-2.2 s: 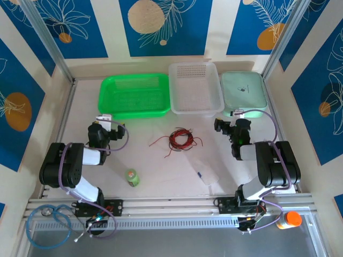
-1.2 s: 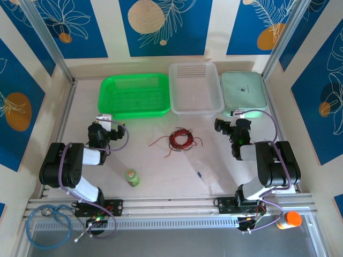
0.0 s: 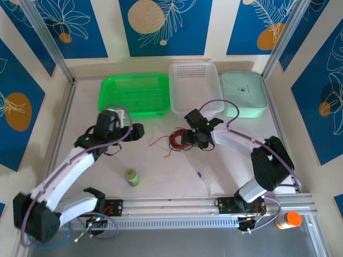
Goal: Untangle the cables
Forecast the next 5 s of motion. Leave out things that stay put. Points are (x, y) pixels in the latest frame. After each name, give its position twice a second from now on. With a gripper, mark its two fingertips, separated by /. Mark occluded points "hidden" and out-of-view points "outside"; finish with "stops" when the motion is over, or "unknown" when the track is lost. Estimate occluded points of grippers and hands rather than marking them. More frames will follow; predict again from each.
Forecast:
red and black cable bundle: (181, 140) (181, 140) (175, 141) (172, 139) (171, 141) (168, 147) (167, 149) (167, 149) (168, 148) (172, 146) (172, 145)
robot's left gripper: (125, 130)/(141, 128) (143, 128)/(159, 129) (147, 131)/(163, 132) (157, 132)/(171, 134) (168, 134)/(169, 134) (164, 140)/(165, 140) (152, 146)/(160, 146) (154, 150)/(161, 149) (159, 146)/(160, 146) (152, 144)/(162, 145) (160, 146)/(169, 147)
robot's right gripper: (186, 141)/(198, 143) (184, 144)/(194, 147) (187, 145)/(187, 145) (181, 136)/(181, 136) (183, 135)/(184, 135) (182, 141)/(187, 142) (174, 151)/(181, 151) (173, 153)/(175, 153) (182, 148)/(182, 148) (187, 146)/(190, 146) (181, 152)/(187, 155)

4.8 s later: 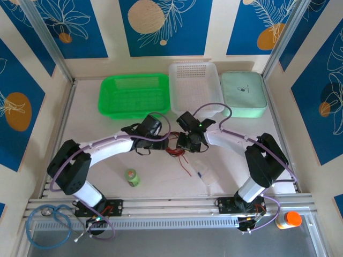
red and black cable bundle: (174, 145) (171, 144) (168, 143) (162, 143) (166, 146) (166, 146) (162, 142) (157, 138) (155, 141) stops
robot's left gripper: (155, 143)/(165, 144) (163, 147)/(168, 147) (159, 142)/(159, 142) (140, 140)/(143, 141) (134, 139)/(148, 142) (148, 148)/(159, 148) (146, 145)/(147, 145) (131, 133)/(138, 134) (123, 133)/(136, 136) (127, 133)/(142, 135) (129, 141)/(143, 143)
robot's right gripper: (181, 147)/(187, 149) (180, 153)/(183, 154) (186, 150)/(186, 150) (185, 144)/(185, 144) (180, 145)/(191, 145) (182, 150)/(192, 152) (188, 146)/(189, 146) (189, 135)/(189, 135) (194, 141)/(203, 139) (183, 142)/(193, 145) (178, 143)/(188, 146)

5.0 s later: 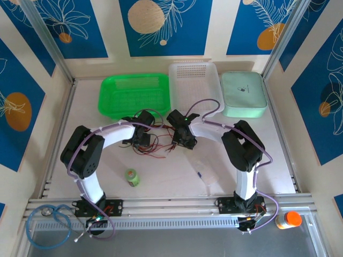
robot's left gripper: (129, 141)/(143, 143) (129, 140)/(143, 142) (117, 138)/(131, 141) (115, 138)/(128, 141) (118, 123)/(133, 126) (121, 137)/(135, 138) (125, 142)/(138, 143) (129, 141)/(134, 142) (122, 131)/(125, 131) (111, 127)/(122, 130) (128, 128)/(141, 133)
robot's right gripper: (178, 143)/(188, 146) (173, 146)/(182, 149) (180, 148)/(186, 149) (196, 146)/(199, 146) (186, 137)/(195, 135) (179, 137)/(185, 132) (182, 139)/(185, 133) (188, 137)/(188, 136) (194, 128)/(194, 127) (203, 130)/(203, 130) (207, 130)/(214, 122)

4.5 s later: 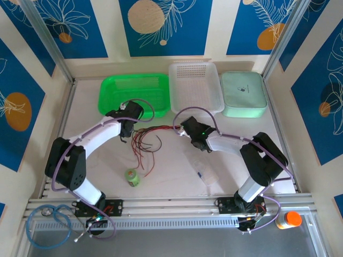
robot's left gripper: (111, 127)/(122, 130) (127, 128)/(140, 133) (137, 138)/(149, 143) (133, 136)/(136, 138) (129, 132)/(129, 132) (129, 129)/(130, 129) (128, 130)/(129, 130) (126, 131)/(126, 131) (120, 128)/(129, 133) (122, 119)/(137, 124) (150, 135)/(159, 135)
robot's right gripper: (203, 130)/(203, 130) (207, 131)/(214, 122) (205, 134)/(216, 137) (199, 137)/(207, 145) (194, 134)/(200, 146) (189, 135)/(193, 148) (188, 131)/(190, 143) (205, 135)/(205, 135) (215, 136)/(216, 136) (199, 131)/(218, 135) (204, 124)/(219, 127)

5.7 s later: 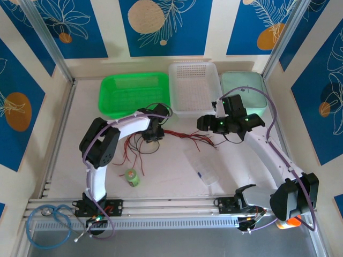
red and black cable bundle: (160, 141) (160, 141) (160, 139) (160, 139) (160, 139) (160, 139) (160, 139) (160, 138) (163, 137) (168, 136) (169, 137)
robot's left gripper: (152, 141)/(158, 140) (158, 134)/(159, 134) (165, 100)/(165, 100) (161, 92)/(161, 92) (152, 88)/(153, 88) (152, 89)/(152, 89) (150, 87)/(150, 87) (147, 85)/(147, 85) (137, 80)/(137, 80) (116, 76)/(117, 76) (112, 78)/(112, 78)
robot's right gripper: (199, 125)/(211, 127) (197, 127)/(208, 129) (182, 148)/(191, 139) (166, 135)/(174, 126) (186, 133)/(196, 132) (189, 134)/(198, 147) (188, 130)/(194, 143) (188, 134)/(191, 143) (194, 137)/(194, 137) (201, 137)/(201, 138) (205, 137)/(205, 140)

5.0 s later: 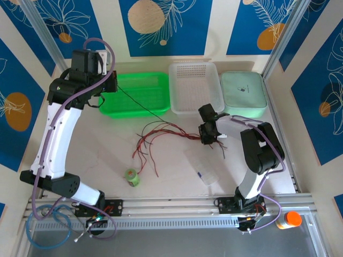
red and black cable bundle: (169, 137) (173, 139) (174, 141) (174, 141) (174, 141) (174, 141) (173, 142) (171, 144) (170, 145) (167, 145) (164, 145)
robot's left gripper: (112, 78)/(112, 78) (95, 71)/(96, 71) (100, 77)/(104, 77) (147, 109)/(157, 113) (157, 128)/(166, 132) (158, 133)/(165, 137) (158, 135)/(158, 135) (153, 137)/(155, 138) (152, 129)/(158, 132) (155, 137)/(157, 138) (144, 135)/(147, 136)
robot's right gripper: (205, 137)/(205, 140) (213, 141)/(214, 142) (215, 140)/(217, 144) (205, 125)/(215, 133) (175, 138)/(185, 134) (186, 137)/(197, 133) (195, 137)/(201, 136) (203, 136)/(208, 137) (198, 137)/(203, 138) (182, 139)/(187, 139) (182, 139)/(187, 139)

